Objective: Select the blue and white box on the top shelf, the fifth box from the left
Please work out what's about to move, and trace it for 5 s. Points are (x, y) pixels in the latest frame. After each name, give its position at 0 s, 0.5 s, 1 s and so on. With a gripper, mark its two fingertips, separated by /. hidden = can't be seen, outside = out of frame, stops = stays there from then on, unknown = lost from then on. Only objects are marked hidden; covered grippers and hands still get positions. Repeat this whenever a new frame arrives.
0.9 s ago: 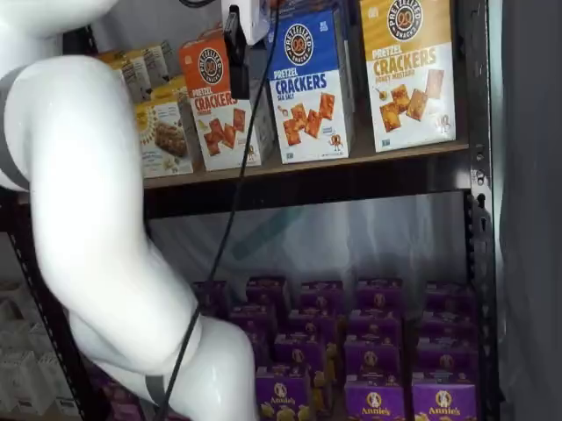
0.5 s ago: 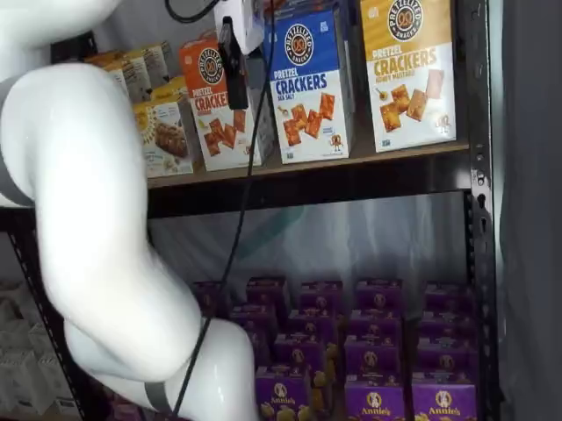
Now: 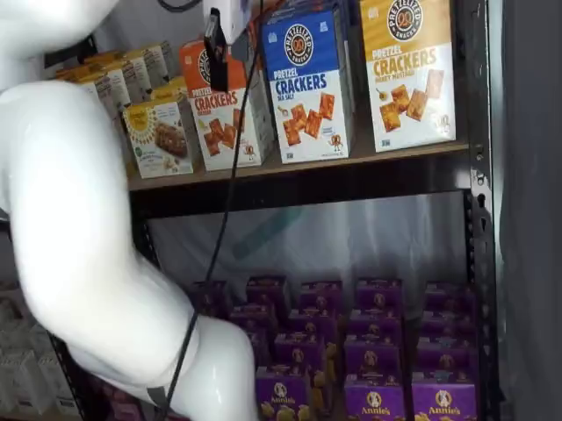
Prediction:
blue and white pretzel crackers box: (308, 85) (308, 85) (308, 85) (308, 85) (308, 85) (308, 85) (307, 86) (306, 87) (305, 88) (300, 88) (290, 92)
robot gripper: (219, 90)/(227, 85) (223, 58)/(231, 57) (247, 45)/(258, 43) (264, 40)/(278, 37) (272, 48)/(287, 45) (280, 56)/(296, 53) (281, 62)/(296, 58) (282, 65)/(296, 60) (281, 65)/(295, 60) (276, 63)/(290, 59) (263, 66)/(279, 61)

